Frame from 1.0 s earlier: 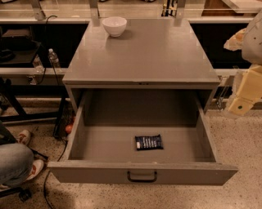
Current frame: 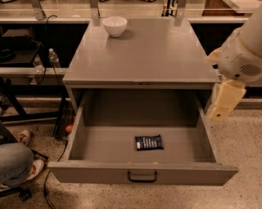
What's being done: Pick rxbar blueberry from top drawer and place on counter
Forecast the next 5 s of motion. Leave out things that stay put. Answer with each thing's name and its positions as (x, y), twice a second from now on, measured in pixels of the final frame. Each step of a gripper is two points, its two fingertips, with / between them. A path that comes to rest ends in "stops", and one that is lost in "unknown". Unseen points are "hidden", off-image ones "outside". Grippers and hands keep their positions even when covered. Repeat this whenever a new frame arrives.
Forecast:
robot gripper with yellow fingers: (210, 122)/(205, 61) (188, 130)/(185, 78) (169, 134)/(169, 88) (168, 136)/(167, 91) (166, 141)/(163, 98) (162, 147)/(160, 106) (156, 153)/(155, 113) (151, 159)/(150, 121) (148, 159)/(146, 129) (146, 154)/(145, 135) (145, 152)/(145, 137)

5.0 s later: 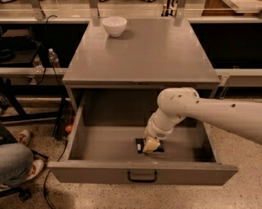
dark blue snack bar: (149, 145) (163, 131) (174, 113) (177, 104) (181, 95) (176, 80) (168, 78) stops
robot gripper with yellow fingers: (145, 152)/(145, 137) (158, 138)/(157, 123) (168, 120)/(167, 104) (171, 111)/(170, 94) (174, 102)/(173, 85) (171, 88)/(168, 72) (165, 84)/(160, 70) (164, 84)/(158, 70) (164, 84)/(158, 71) (165, 86)/(158, 66) (169, 91)/(156, 53)

